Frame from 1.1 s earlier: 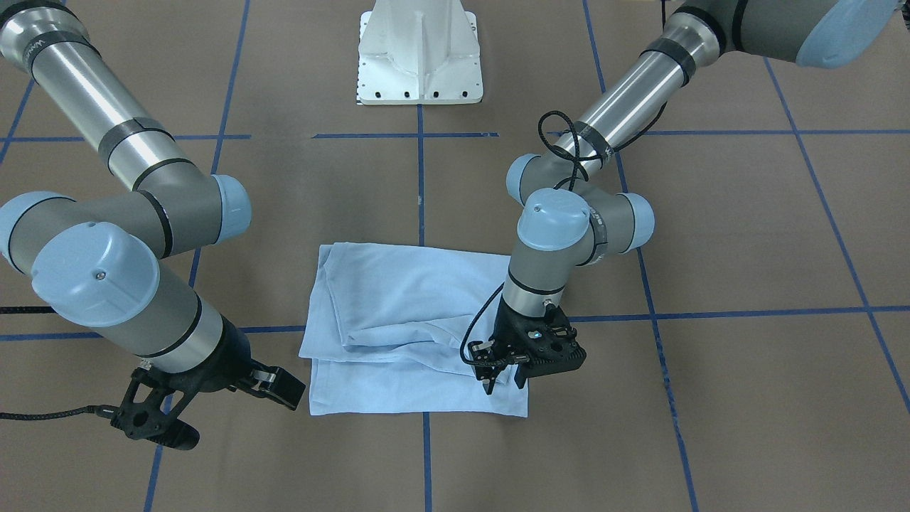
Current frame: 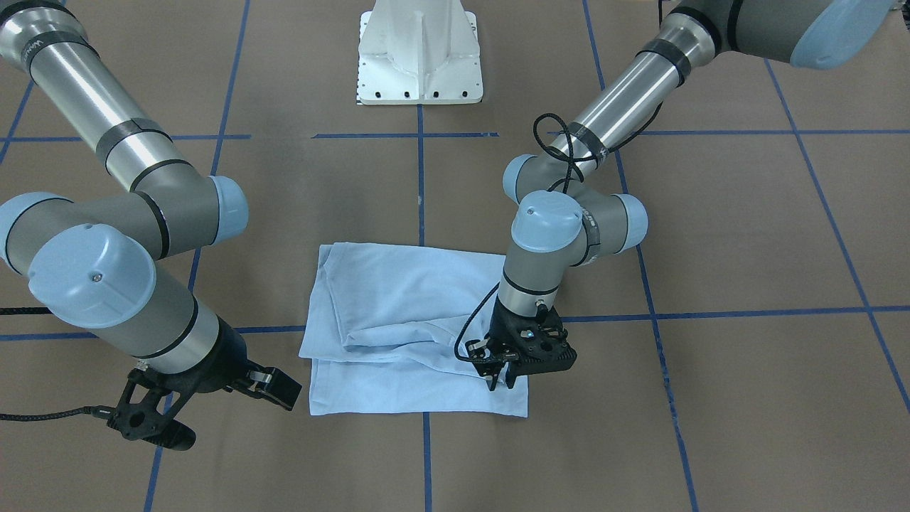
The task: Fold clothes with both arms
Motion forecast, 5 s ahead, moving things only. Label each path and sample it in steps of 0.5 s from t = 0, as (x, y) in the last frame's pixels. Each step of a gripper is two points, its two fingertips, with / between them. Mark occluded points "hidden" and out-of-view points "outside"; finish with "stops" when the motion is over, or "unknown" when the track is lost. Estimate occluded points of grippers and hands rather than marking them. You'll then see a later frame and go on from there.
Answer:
light blue folded shirt: (418, 331) (418, 331) (423, 338) (431, 349) (440, 361) stops
robot's left gripper: (507, 385)/(490, 387) (502, 384)/(490, 386) (497, 386)/(496, 387) (520, 416)/(519, 416) (544, 432)/(537, 433) (580, 427)/(528, 437) (683, 401)/(628, 402) (851, 327)/(788, 321) outside outside outside
robot's right gripper: (291, 403)/(236, 386) (290, 402)/(236, 386) (289, 402)/(235, 385) (289, 402)/(235, 385) (287, 402)/(233, 386) (274, 404)/(219, 389) (153, 399)/(94, 393) outside outside outside outside

